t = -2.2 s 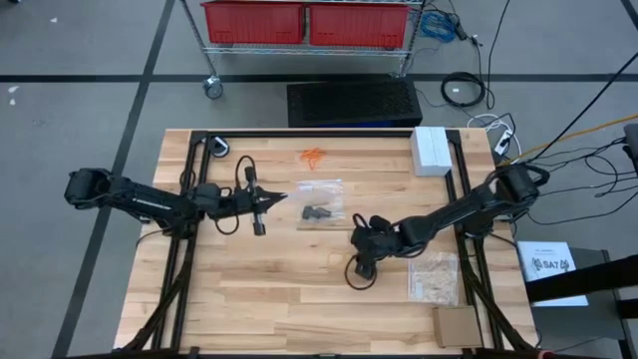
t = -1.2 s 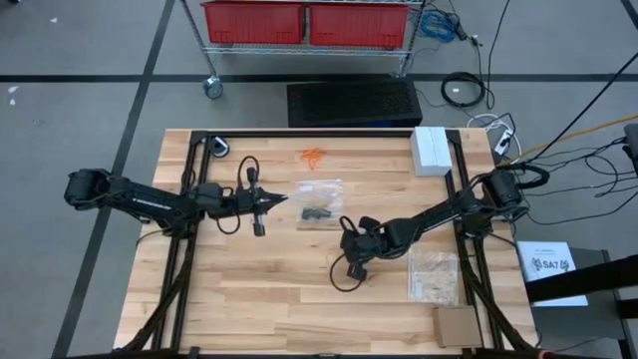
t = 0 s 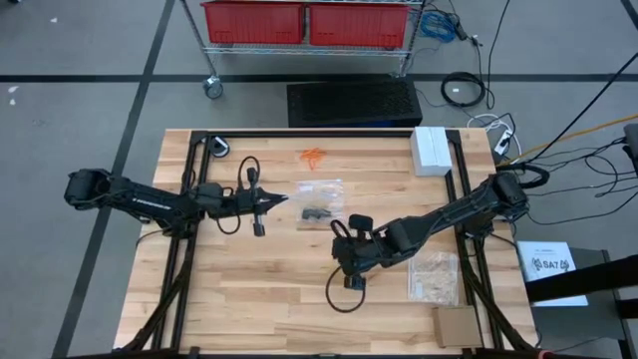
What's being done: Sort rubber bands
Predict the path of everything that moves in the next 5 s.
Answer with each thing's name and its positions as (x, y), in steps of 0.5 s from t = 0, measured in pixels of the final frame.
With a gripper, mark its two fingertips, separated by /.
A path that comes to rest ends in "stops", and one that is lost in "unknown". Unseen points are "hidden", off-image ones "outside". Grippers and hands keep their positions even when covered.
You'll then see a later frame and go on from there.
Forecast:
robot's right gripper: (340, 253)/(340, 253) (358, 226)/(358, 226) (377, 220)/(378, 218) (368, 232)/(370, 220) (369, 227)/(370, 218) (365, 228)/(365, 228) (349, 239)/(349, 239) (322, 214)/(322, 214) (311, 185)/(311, 185) (311, 181)/(311, 181) (315, 173)/(315, 173)

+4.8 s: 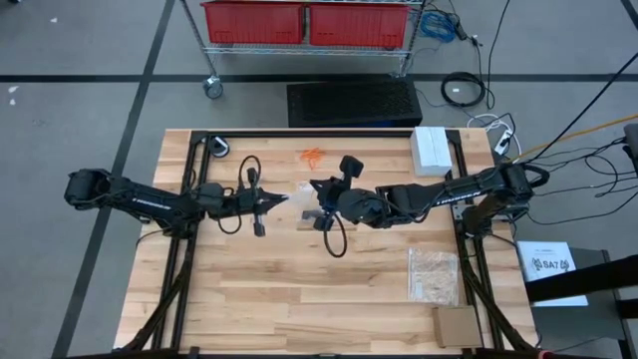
tan rubber band: (309, 179) (310, 175) (311, 171) (309, 169) (307, 168) (307, 165) (308, 168) (306, 176) (304, 184) (304, 189) hidden
robot's right gripper: (312, 180)/(312, 180) (313, 173)/(313, 173) (313, 173)/(313, 173) (311, 170)/(311, 170) (310, 168)/(310, 168) (310, 165)/(310, 165) (311, 168)/(311, 168) (312, 164)/(312, 164) (308, 181)/(308, 181) (309, 189)/(309, 189) (309, 203)/(311, 197)

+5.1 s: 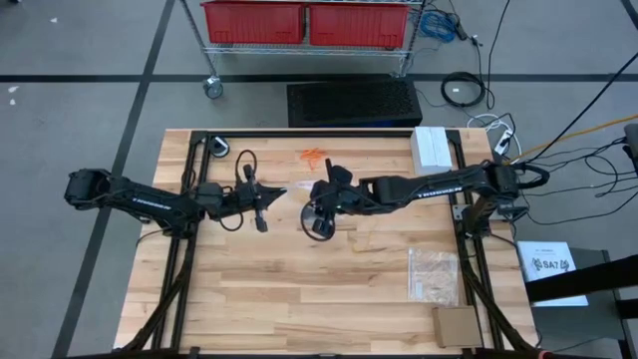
robot's left gripper: (287, 190)/(287, 190) (287, 191)/(287, 191) (287, 191)/(287, 191) (287, 191)/(287, 191) (288, 192)/(288, 192) (287, 188)/(287, 188) (289, 186)/(289, 186) (291, 187)/(291, 187) (288, 177)/(288, 177) stops
robot's right gripper: (309, 204)/(312, 197) (339, 207)/(342, 198) (348, 214)/(350, 208) (340, 198)/(341, 194) (338, 198)/(340, 188) (326, 193)/(327, 188) (316, 188)/(316, 188) (318, 195)/(318, 195) (334, 198)/(336, 192) (362, 243)/(362, 231) (360, 258)/(360, 249)

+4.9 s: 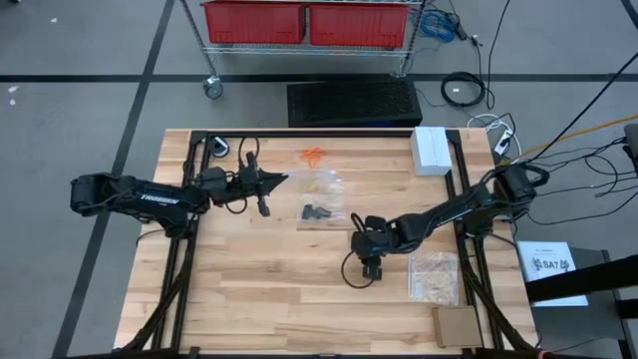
robot's right gripper: (359, 257)/(360, 248) (362, 239)/(362, 238) (360, 220)/(360, 219) (357, 226)/(358, 219) (358, 225)/(358, 224) (359, 245)/(359, 244) (359, 244)/(360, 239) (358, 247)/(361, 237) stops

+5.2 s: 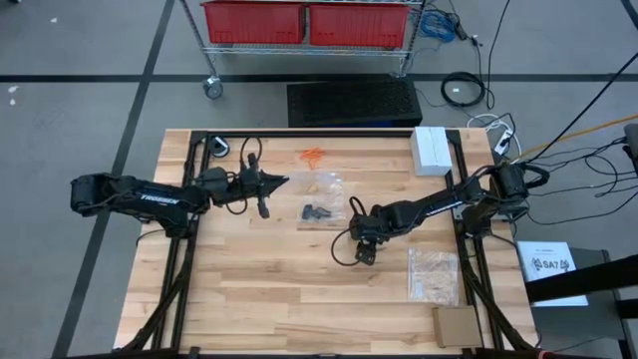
robot's right gripper: (359, 248)/(365, 234) (371, 245)/(372, 228) (363, 228)/(362, 212) (363, 231)/(362, 217) (362, 232)/(362, 231) (347, 229)/(347, 229) (320, 207)/(320, 207) (306, 182)/(306, 182) (302, 171)/(302, 171) stops

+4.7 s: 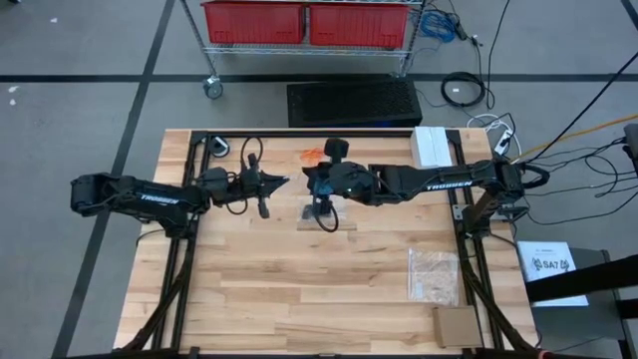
tan rubber band: (300, 172) (300, 174) (300, 173) (300, 173) (300, 173) (301, 173) (305, 175) hidden hidden hidden (324, 193)
robot's right gripper: (304, 168)/(304, 168) (303, 172)/(303, 172) (303, 169)/(303, 169) (303, 168)/(303, 168) (303, 168)/(303, 168) (303, 166)/(303, 166) (309, 171)/(309, 171) (313, 177)/(313, 177) (314, 180)/(314, 179) (318, 195)/(320, 189) (340, 188)/(341, 182)

